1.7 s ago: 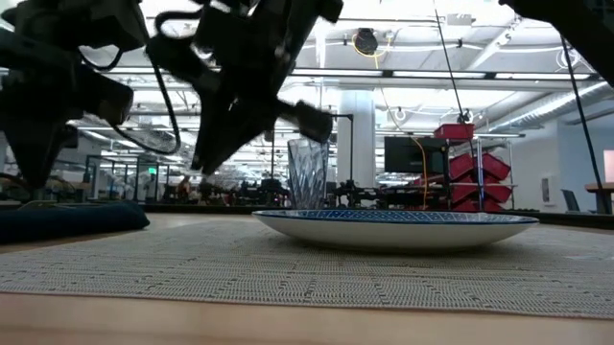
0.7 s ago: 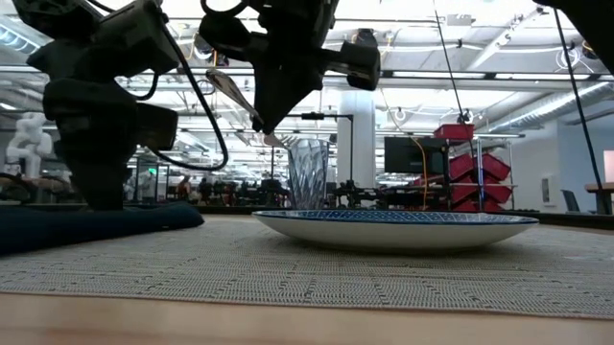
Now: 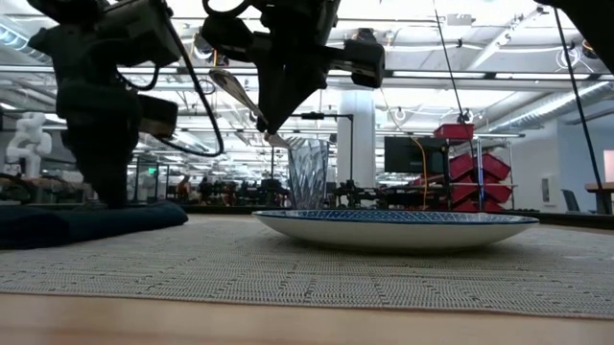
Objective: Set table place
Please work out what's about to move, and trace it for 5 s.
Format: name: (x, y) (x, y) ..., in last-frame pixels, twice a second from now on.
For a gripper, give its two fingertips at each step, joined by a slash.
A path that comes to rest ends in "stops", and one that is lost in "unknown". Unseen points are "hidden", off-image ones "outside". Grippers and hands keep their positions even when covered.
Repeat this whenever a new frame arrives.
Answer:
silver fork: (251, 111) (250, 120) (223, 135) (190, 151) (154, 132) (129, 165) (113, 146) (107, 207) (127, 216) stops
robot's left gripper: (118, 217)/(119, 214) (134, 180)/(135, 180) (154, 97)/(158, 95) (149, 72)/(153, 68) (149, 75)/(153, 72) (151, 80)/(155, 77) (152, 79)/(156, 76) (155, 78)/(159, 74) (156, 79)/(160, 75) (148, 113)/(153, 112) (135, 150)/(138, 146)
robot's right gripper: (270, 131)/(270, 131) (266, 138)/(265, 138) (245, 146)/(245, 146) (199, 167)/(199, 167) (162, 150)/(162, 150) (135, 173)/(135, 173) (121, 162)/(121, 162) (130, 173)/(125, 167) (145, 185)/(134, 172) (183, 161)/(169, 151) (265, 136)/(247, 133)

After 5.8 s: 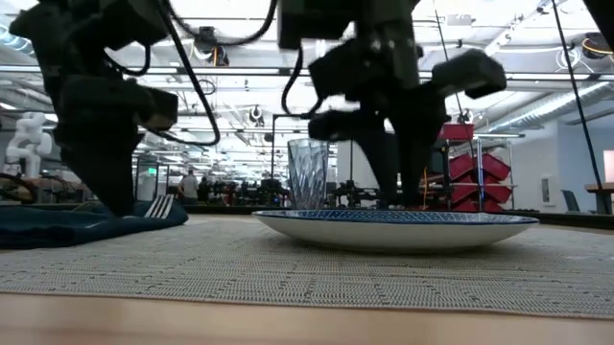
silver fork: (127, 216) (131, 216) (158, 218) (143, 208) (134, 202) (132, 203) (148, 202) (152, 202) (152, 201) (175, 218) (175, 218)
dark blue folded napkin: (86, 224) (88, 224) (98, 223) stops
robot's left gripper: (123, 216)/(127, 214) (134, 227)/(143, 225) (153, 233)/(155, 233) (160, 216)/(161, 216) (164, 211)/(164, 211) (158, 213)/(159, 213) (158, 213)/(160, 213) (156, 212)/(158, 212) (160, 211)/(162, 211) (158, 212)/(164, 211) (145, 236)/(151, 236)
robot's right gripper: (409, 198)/(395, 200) (384, 109)/(374, 110) (398, 134)/(387, 134) (399, 138)/(388, 138) (401, 138)/(389, 138) (386, 133)/(375, 132) stops

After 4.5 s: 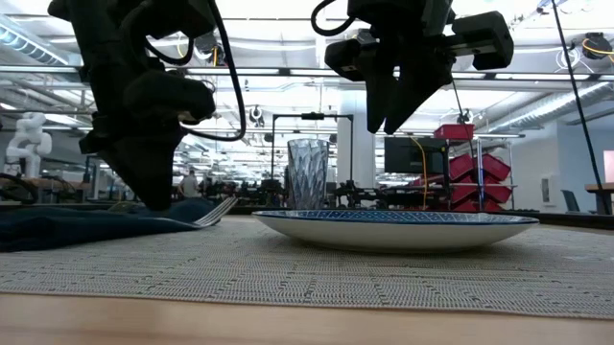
silver fork: (175, 218) (175, 218) (178, 218) (168, 216) (148, 212) (128, 209) (117, 207) (109, 206) (103, 206) (107, 207) (112, 207)
robot's left gripper: (158, 212)/(164, 211) (145, 236)/(151, 236) (152, 227)/(157, 227) (149, 226)/(150, 226) (162, 216)/(162, 216) (140, 211)/(140, 211) (124, 210)/(124, 210) (124, 209)/(124, 209) (102, 213)/(102, 213) (119, 209)/(119, 209) (130, 207)/(130, 207)
robot's right gripper: (386, 133)/(375, 132) (386, 133)/(374, 132) (385, 133)/(373, 132) (385, 133)/(373, 132) (385, 133)/(374, 132) (387, 133)/(375, 133) (384, 144)/(372, 143) (383, 185)/(372, 183) (374, 182)/(363, 179) (371, 181)/(360, 178) (369, 180)/(358, 177)

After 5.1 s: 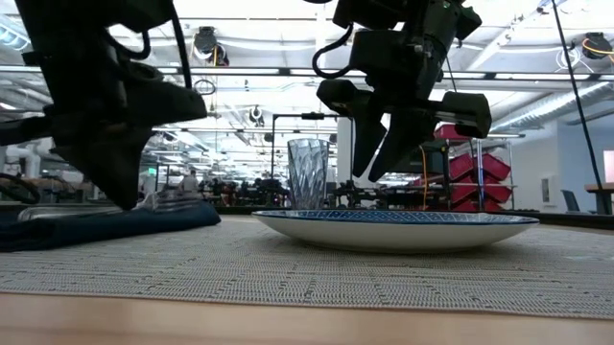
silver fork: (113, 207) (102, 212) (110, 213) stops
robot's left gripper: (129, 209)/(129, 209) (110, 221)/(119, 221) (100, 214)/(121, 215) (181, 156)/(196, 156) (211, 163)/(217, 168) (227, 191)/(229, 198) (260, 201)/(260, 204) (253, 218)/(251, 219) (246, 231)/(245, 233) stops
robot's right gripper: (369, 180)/(358, 177) (369, 180)/(358, 176) (369, 180)/(358, 176) (369, 179)/(359, 176) (402, 192)/(393, 191) (437, 199)/(430, 197) (493, 208)/(487, 206) (518, 229)/(511, 227) (499, 227)/(493, 225) (493, 227)/(487, 225) (506, 244)/(500, 241)

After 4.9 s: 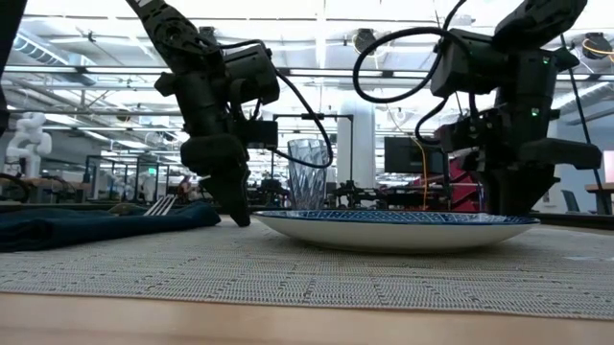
white plate with blue pattern: (395, 229) (384, 228) stops
robot's left gripper: (242, 233)/(241, 235) (235, 235)/(234, 237) (228, 237)/(227, 239) (243, 213)/(243, 214) (257, 202)/(258, 202) (278, 115)/(281, 118) (199, 122)/(198, 125) (156, 141)/(152, 143) (137, 158)/(132, 163) (134, 169)/(128, 174) (135, 169)/(129, 174)
robot's right gripper: (508, 244)/(502, 241) (492, 242)/(486, 240) (483, 240)/(478, 238) (469, 228)/(464, 226) (452, 209)/(448, 206) (410, 157)/(406, 155) (467, 152)/(464, 152) (486, 178)/(482, 178) (479, 194)/(474, 193) (480, 210)/(476, 209) (478, 225)/(473, 223)

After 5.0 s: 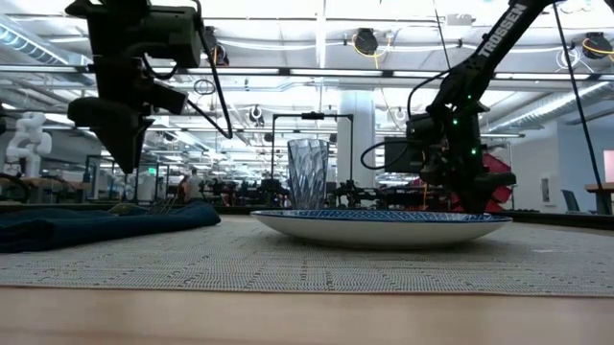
silver table knife: hidden hidden hidden hidden hidden hidden hidden hidden (483, 219) (480, 214) (468, 191)
robot's left gripper: (135, 169)/(129, 174) (142, 169)/(137, 173) (142, 169)/(137, 173) (145, 169)/(140, 173) (147, 169)/(142, 173) (147, 169)/(143, 173) (154, 168)/(150, 172) (156, 168)/(152, 172) (154, 171)/(150, 176) stops
robot's right gripper: (478, 225)/(473, 223) (478, 227)/(478, 227) (480, 210)/(480, 210) (482, 200)/(480, 199) (487, 202)/(478, 201) (493, 211)/(483, 210) (496, 220)/(485, 216) (486, 220)/(477, 216) (495, 232)/(488, 230) (498, 223)/(498, 223) (480, 199)/(480, 199)

